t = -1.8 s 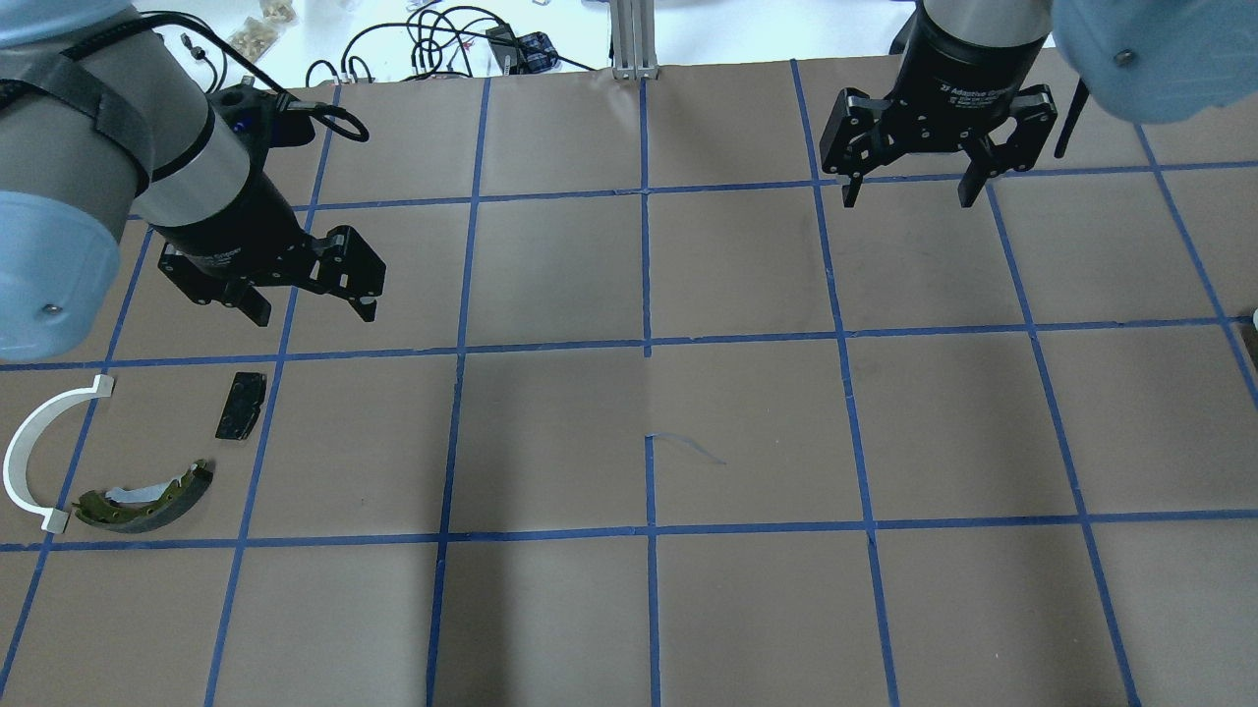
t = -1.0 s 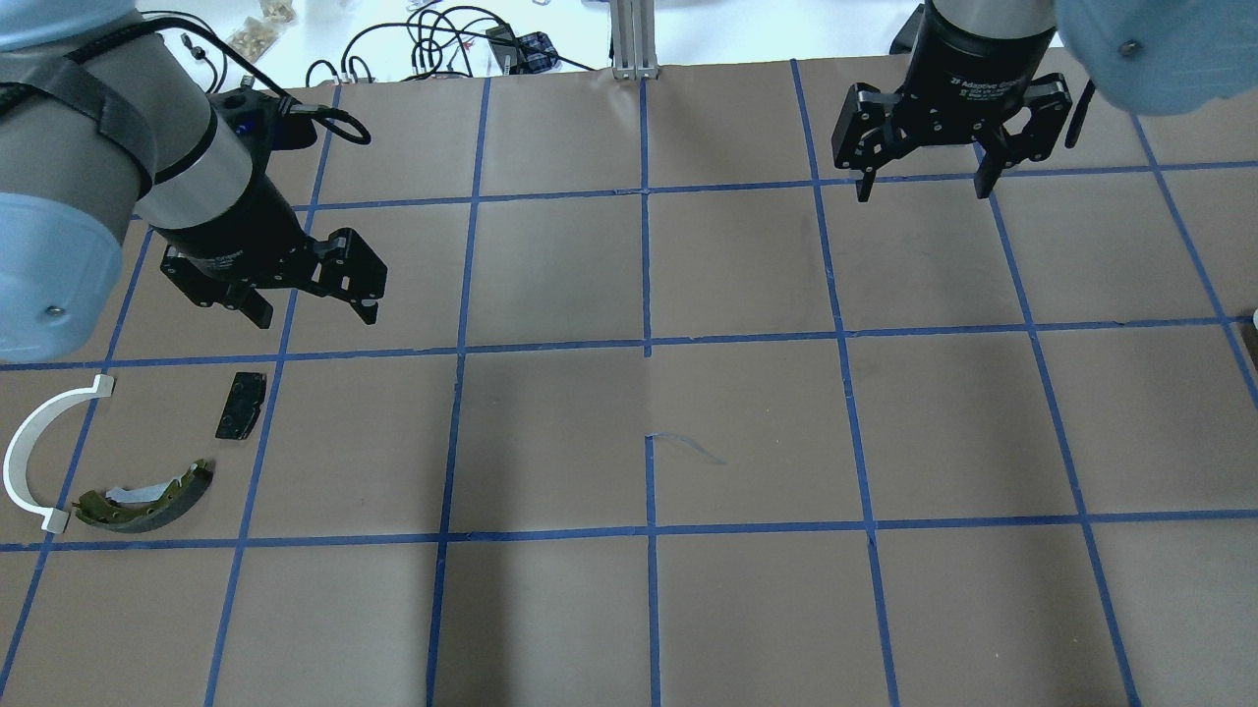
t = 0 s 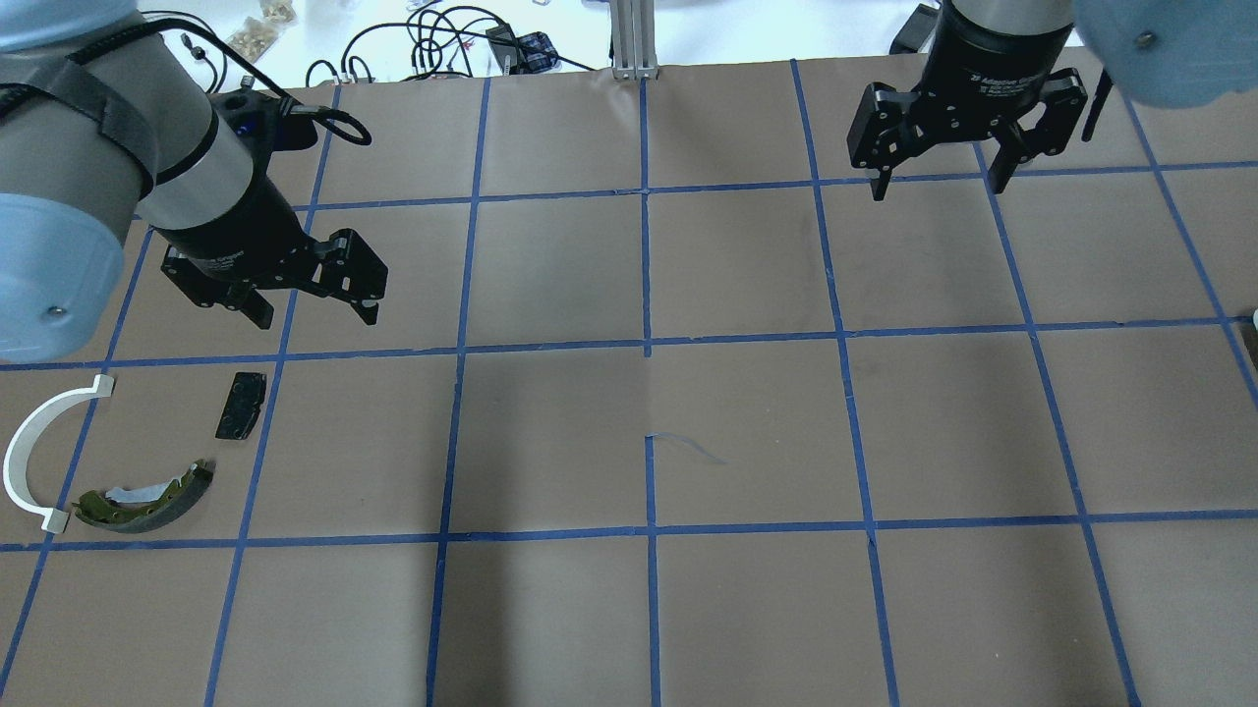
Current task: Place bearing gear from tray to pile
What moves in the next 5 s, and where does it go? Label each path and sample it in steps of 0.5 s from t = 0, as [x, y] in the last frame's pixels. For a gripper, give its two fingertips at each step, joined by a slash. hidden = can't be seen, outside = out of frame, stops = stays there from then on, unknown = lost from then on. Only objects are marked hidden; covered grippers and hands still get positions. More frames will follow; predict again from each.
robot's right gripper: [886, 193]/[996, 184] [1085, 178]/[1189, 165] outside outside outside outside outside outside outside outside [1223, 249]/[1244, 246]

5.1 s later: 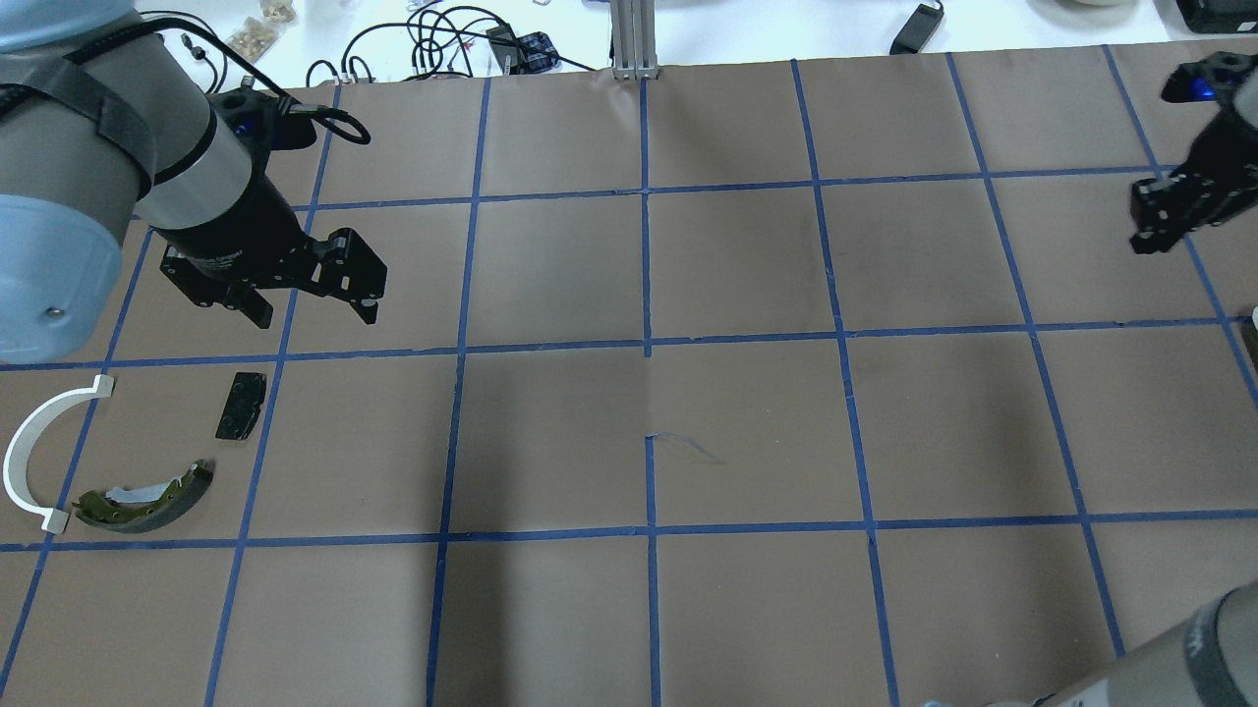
small black bearing gear: [1142, 245] [889, 277] [704, 323] [619, 358] [617, 369] stops
robot's left gripper: [275, 319]/[371, 314] [276, 319]/[372, 315] [278, 320]/[373, 315] [277, 317]/[372, 312] [281, 317]/[375, 312] [338, 299]/[425, 293] [462, 297]/[540, 296] [547, 327]/[619, 329] [569, 349]/[637, 353] [581, 364]/[638, 368] [591, 363]/[634, 367]
robot's right gripper: [1152, 239]/[1173, 238] [878, 267]/[899, 269] [675, 326]/[693, 332] [612, 354]/[634, 364] [614, 307]/[682, 332] [779, 230]/[859, 243] [1050, 219]/[1131, 213] outside outside outside outside

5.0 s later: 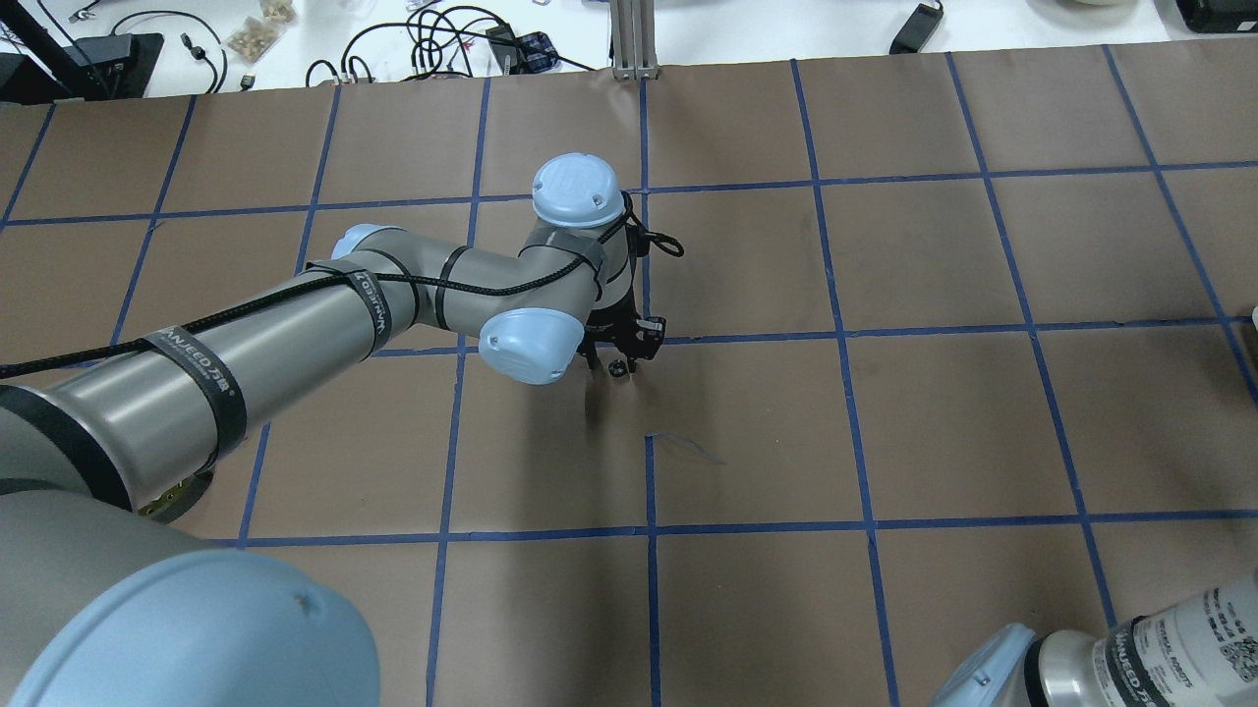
small black bearing gear: [617, 369] [608, 361] [560, 328] [394, 299] [249, 302] [169, 368] [167, 400] [173, 409] [179, 416] stops
small black bearing gear: hidden hidden hidden hidden [1071, 288] [860, 301] [706, 363] [674, 377] [655, 386] stops
robot's left gripper: [590, 363]/[635, 367] [603, 364]/[620, 366] [556, 326]/[574, 328] [383, 277]/[403, 278] [245, 297]/[264, 298] [163, 365]/[181, 365] [158, 400]/[175, 401] [170, 408]/[187, 409] [159, 405]/[201, 407] [181, 348]/[247, 348] [322, 294]/[393, 293]
robot's right gripper: outside outside outside outside [1082, 279]/[1100, 272] [857, 302]/[876, 299] [702, 364]/[721, 367] [644, 380]/[669, 387] [616, 308]/[684, 326] [719, 216]/[811, 224] [843, 199]/[946, 191]

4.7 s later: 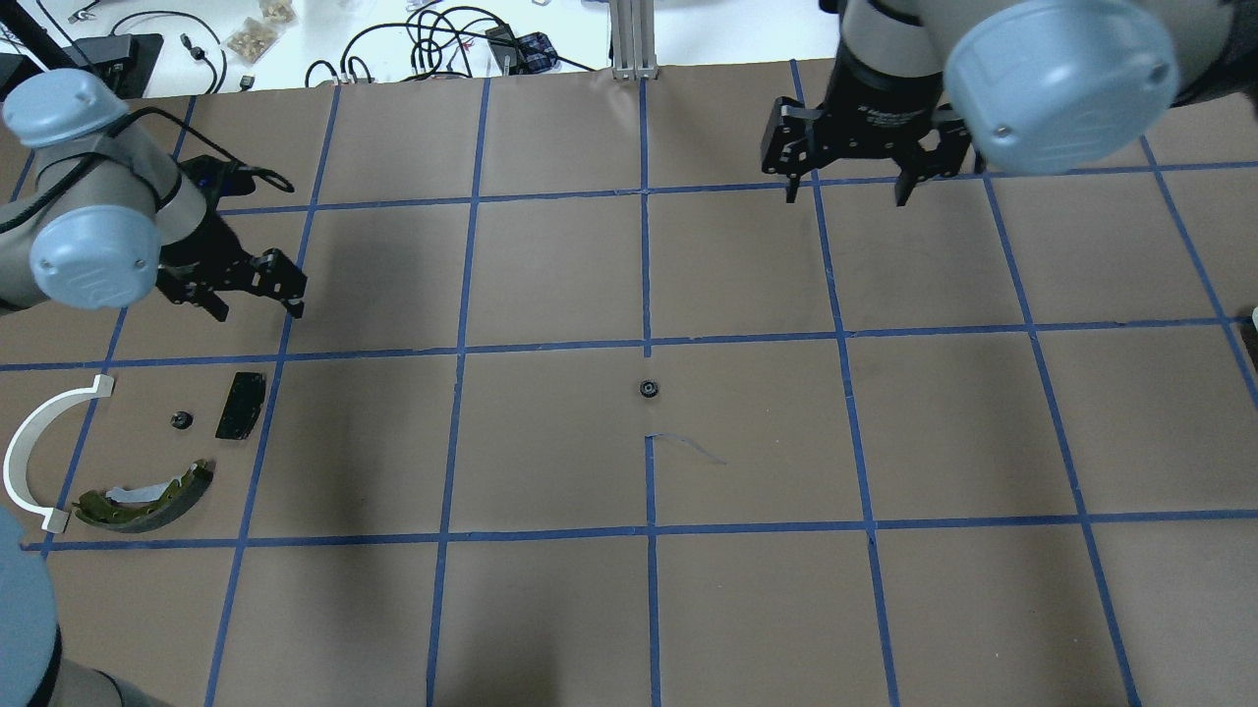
small black bearing gear: [649, 389] [649, 389] [649, 389] [649, 389] [648, 389] [646, 388] [645, 387] [624, 365] [507, 310] [323, 273] [183, 315]
robot's left gripper: [227, 318]/[296, 315] [394, 291]/[464, 295] [532, 333]/[603, 338] [585, 356]/[654, 363] [608, 372]/[670, 380] [616, 380]/[667, 387] [625, 382]/[656, 386] [628, 368]/[645, 370] [512, 301]/[529, 302] [320, 265]/[337, 266] [165, 307]/[182, 308]
robot's right gripper: [793, 199]/[893, 200] [848, 199]/[951, 190] [847, 204]/[949, 196] stops

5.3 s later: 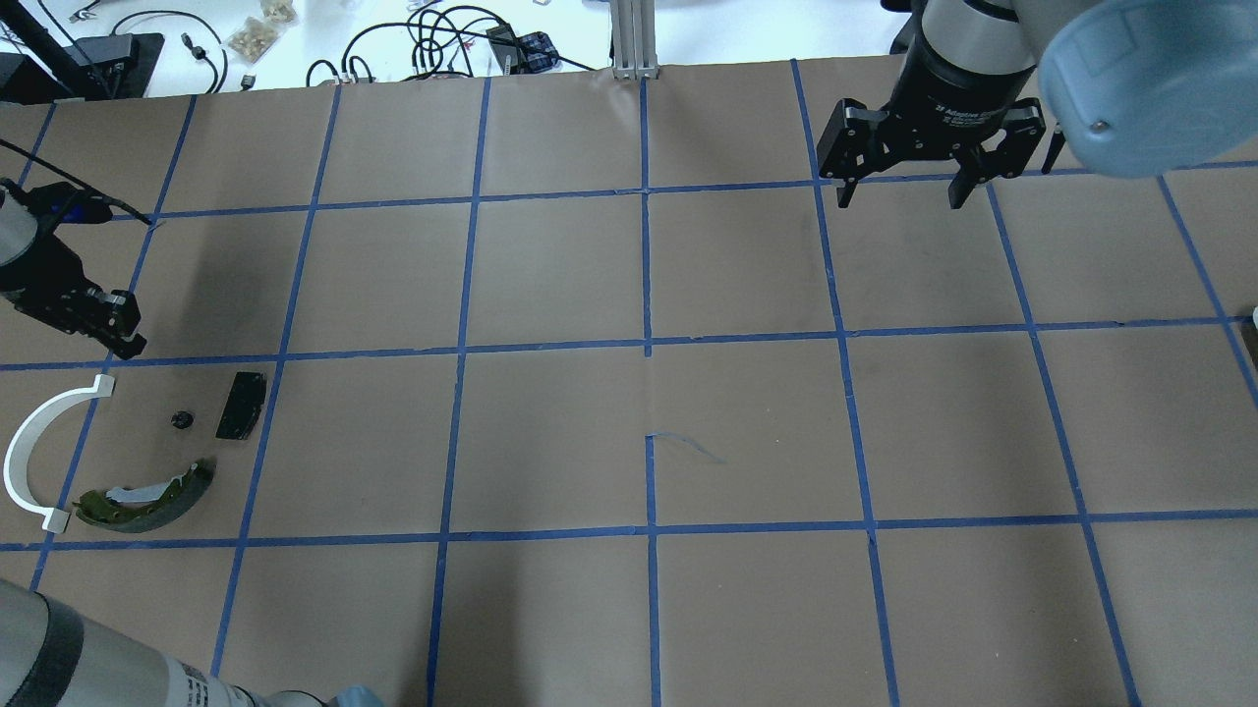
small black bearing gear: [128, 350] [136, 381] [144, 405] [150, 413] [157, 421] stops
robot's left gripper: [125, 346]/[141, 347] [122, 388]/[138, 388] [143, 408]/[158, 408] [149, 415]/[164, 415] [151, 418]/[166, 418] [132, 415]/[175, 415] [103, 381]/[162, 380] [99, 297]/[173, 286] [119, 205]/[204, 186] [197, 196]/[297, 185] [274, 231]/[374, 229]

